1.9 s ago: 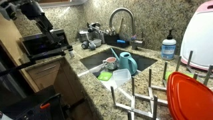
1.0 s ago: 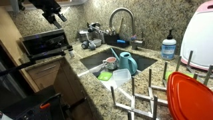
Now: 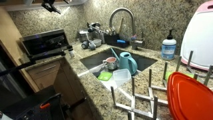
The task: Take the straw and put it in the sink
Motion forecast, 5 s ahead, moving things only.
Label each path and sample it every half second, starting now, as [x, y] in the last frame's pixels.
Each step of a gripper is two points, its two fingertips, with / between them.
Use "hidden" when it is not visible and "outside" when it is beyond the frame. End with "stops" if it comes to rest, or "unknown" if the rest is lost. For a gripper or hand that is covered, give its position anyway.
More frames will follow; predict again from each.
gripper: [68, 3]/[61, 13] [68, 4]/[61, 13] [69, 3]/[62, 13] outside/[66, 8] outside/[70, 5] outside/[64, 9] [66, 8]/[61, 16] [66, 10]/[60, 18] [71, 19]/[65, 26] [75, 20]/[70, 27] [81, 16]/[76, 23]

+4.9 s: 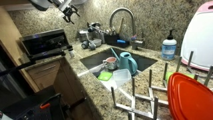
gripper: [79, 16]/[74, 24] [84, 19]/[80, 25] [87, 21]/[83, 27] [87, 21]/[82, 27] [87, 21]/[82, 28] [87, 21]/[83, 28] [88, 21]/[85, 28] [90, 21]/[86, 28] [88, 19]/[85, 26] [87, 22]/[84, 29] [88, 21]/[84, 28]

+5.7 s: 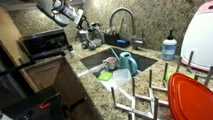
gripper: [88, 23]/[85, 29] [88, 23]/[85, 30] [89, 25]/[88, 28] [89, 23]/[87, 28] [89, 21]/[87, 28] [88, 20]/[86, 27] [88, 21]/[87, 28] [89, 24]/[88, 27] [89, 25]/[89, 25] [89, 25]/[89, 28] [90, 23]/[88, 29]

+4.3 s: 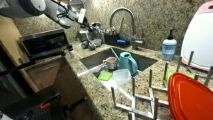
translucent white straw: [99, 30] [99, 30] [99, 30] [99, 30] [99, 30] [99, 29] [98, 29] [95, 27] [90, 24] [84, 21] [80, 19]
gripper: [89, 25]/[89, 27] [90, 23]/[88, 29] [90, 22]/[88, 29] [91, 23]/[89, 30] [91, 23]/[89, 29] [91, 25]/[90, 27] [90, 26]/[90, 26] [87, 23]/[87, 23] [80, 19]/[79, 19] [72, 16]/[72, 16] [67, 11]/[67, 11]

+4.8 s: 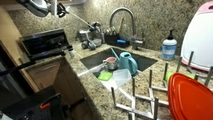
translucent white straw: [81, 19] [78, 19] [77, 21] [84, 33] [85, 38] [85, 37] [86, 35] [91, 42] [95, 47] [97, 46] [100, 45]
gripper: [69, 13]/[69, 13] [64, 8]/[64, 8] [63, 12]/[63, 12] [72, 24]/[72, 24] [75, 30]/[75, 30] [73, 29]/[73, 29] [73, 24]/[73, 25] [80, 31]/[80, 32] [83, 36]/[82, 36] [83, 36]/[83, 36] [89, 33]/[89, 34]

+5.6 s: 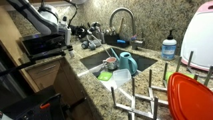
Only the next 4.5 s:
translucent white straw: [102, 45] [104, 43] [104, 43] [101, 49] [101, 52] [101, 55] [100, 58] [99, 61] stops
gripper: [91, 34]/[91, 34] [93, 31]/[93, 31] [93, 32]/[93, 32] [92, 38]/[92, 38] [93, 42]/[92, 42] [95, 47]/[94, 47] [96, 46]/[93, 50] [96, 45]/[91, 49] [95, 44]/[92, 50] [92, 44]/[91, 51]

